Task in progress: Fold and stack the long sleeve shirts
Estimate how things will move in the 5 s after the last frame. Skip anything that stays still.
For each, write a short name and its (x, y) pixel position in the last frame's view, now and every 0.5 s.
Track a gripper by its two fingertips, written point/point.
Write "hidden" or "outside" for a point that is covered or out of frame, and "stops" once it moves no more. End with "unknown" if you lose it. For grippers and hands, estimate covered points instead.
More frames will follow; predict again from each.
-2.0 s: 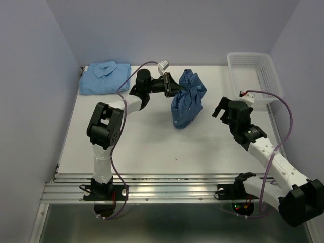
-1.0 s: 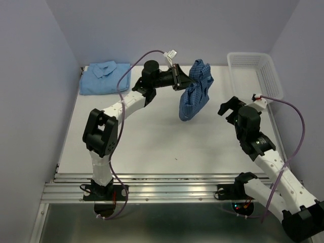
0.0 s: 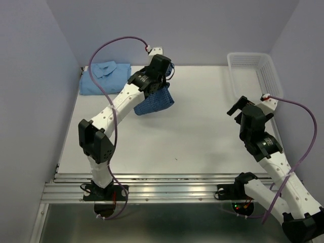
dark blue checked shirt: (156, 95) (159, 106) (159, 107) (159, 107) (169, 112) (168, 113) (168, 111) (169, 109) (168, 111) (168, 114) (165, 115)
robot's left gripper: (159, 81)/(160, 81) (169, 106)/(183, 110) (156, 85)/(172, 86) (143, 106)/(156, 102) (151, 120)/(163, 115) (127, 116)/(139, 106) (115, 128)/(126, 116) (122, 127)/(132, 117) (141, 128)/(149, 118) (151, 128)/(158, 117) (161, 119)/(162, 119)
robot's right gripper: (235, 104)/(252, 114) (233, 105)/(250, 114) (198, 104)/(212, 106) (163, 105)/(173, 105) (168, 113)/(179, 113) (157, 118)/(170, 108) (153, 137)/(161, 123) (161, 128)/(161, 128) (156, 124)/(156, 124) (154, 126)/(154, 126) (152, 126)/(152, 126)

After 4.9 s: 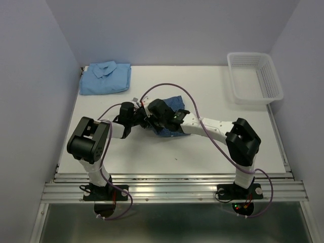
dark blue checked shirt: (168, 117) (151, 105) (129, 98) (102, 93) (93, 93) (113, 100) (133, 106) (151, 111) (154, 113) stops
robot's left gripper: (161, 119)/(161, 118) (152, 106)/(153, 105) (123, 88)/(125, 88) (93, 97)/(95, 97) (88, 101)/(89, 101) (119, 109)/(120, 109) (141, 114)/(142, 115) (154, 117)/(168, 118) (169, 93)/(186, 94) (137, 89)/(153, 85) (124, 104)/(136, 97)
robot's right gripper: (152, 126)/(152, 126) (152, 125)/(166, 114) (178, 116)/(195, 111) (183, 113)/(201, 109) (182, 114)/(199, 110) (178, 117)/(195, 112) (178, 118)/(195, 113) (179, 118)/(196, 113) (184, 115)/(201, 111) (171, 109)/(188, 104) (160, 99)/(174, 96)

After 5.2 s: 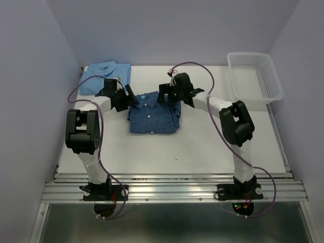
dark blue checked shirt: (154, 113) (154, 113) (155, 107) (158, 111) (162, 110) (162, 110) (162, 110) (160, 108) (154, 102) (128, 79) (126, 67)
robot's left gripper: (128, 107)/(138, 102) (135, 103)/(135, 103) (140, 92)/(140, 92) (145, 98)/(145, 98) (135, 93)/(147, 89) (136, 105)/(148, 103) (140, 107)/(151, 105) (156, 104)/(156, 104) (140, 95)/(140, 95) (123, 70)/(123, 70) (119, 52)/(119, 52)
robot's right gripper: (157, 102)/(169, 99) (161, 103)/(162, 103) (167, 98)/(167, 98) (175, 105)/(175, 105) (176, 102)/(186, 101) (176, 99)/(190, 97) (179, 100)/(193, 99) (185, 103)/(200, 102) (200, 104)/(217, 105) (203, 103)/(221, 104) (204, 102)/(221, 103)

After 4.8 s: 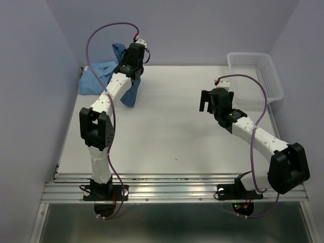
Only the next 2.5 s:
dark blue checked shirt: (128, 75) (123, 54) (115, 69) (110, 70) (103, 75) (103, 75)
robot's left gripper: (121, 64)/(121, 64) (112, 43)/(112, 43) (110, 56)/(110, 56) (100, 58)/(100, 58) (87, 66)/(102, 68) (73, 46)/(93, 41)
robot's right gripper: (203, 103)/(221, 103) (204, 102)/(222, 103) (204, 104)/(222, 104) (203, 106)/(220, 106) (204, 108)/(222, 108) (210, 108)/(227, 112)

